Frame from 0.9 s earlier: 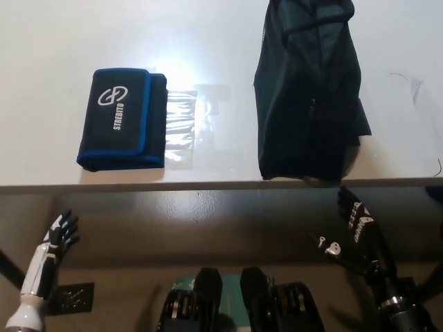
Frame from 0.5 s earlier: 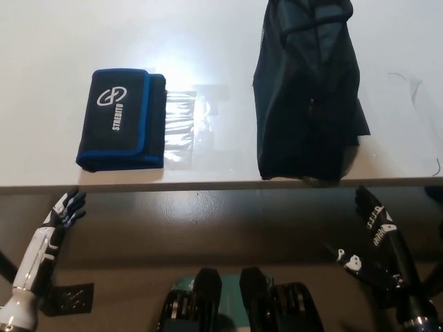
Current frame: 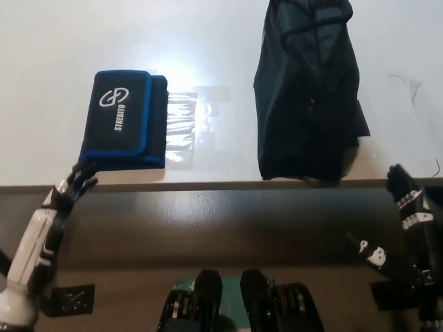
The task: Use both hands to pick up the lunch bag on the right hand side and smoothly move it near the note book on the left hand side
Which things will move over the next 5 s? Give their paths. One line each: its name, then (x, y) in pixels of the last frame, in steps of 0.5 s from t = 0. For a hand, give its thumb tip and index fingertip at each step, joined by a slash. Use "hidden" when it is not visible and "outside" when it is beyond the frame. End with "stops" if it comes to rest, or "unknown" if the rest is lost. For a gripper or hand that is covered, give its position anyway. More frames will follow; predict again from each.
dark lunch bag: (309, 86) (309, 86) (309, 86) (309, 86) (309, 86) (302, 74) (286, 66) (253, 70) (213, 77) (192, 79) (191, 80)
left robot hand: (60, 220)/(80, 164) (100, 127)/(117, 78) (155, 64)/(174, 24) (208, 50)/(219, 34) (231, 50)/(239, 50) (246, 55)/(252, 58) (250, 57)/(252, 59) (215, 62)/(220, 60) (162, 69)/(174, 64) (133, 69)/(149, 63) (124, 71)/(139, 62)
right robot hand: (347, 234)/(397, 165) (354, 192)/(413, 120) (356, 153)/(413, 82) (348, 119)/(399, 56) (343, 95)/(383, 52) (334, 75)/(362, 47) (313, 67)/(334, 45) (275, 71)/(296, 51) (230, 81)/(252, 59) (205, 82)/(227, 58) (188, 90)/(225, 62)

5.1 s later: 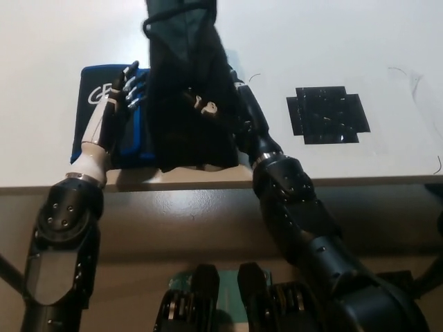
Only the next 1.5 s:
left robot hand: (123, 72)/(137, 62) (107, 86)/(111, 79) (88, 115)/(94, 99) (28, 196)/(44, 170)
right robot hand: (185, 91)/(226, 63) (233, 102)/(264, 52) (284, 125)/(322, 67) (341, 186)/(388, 135)

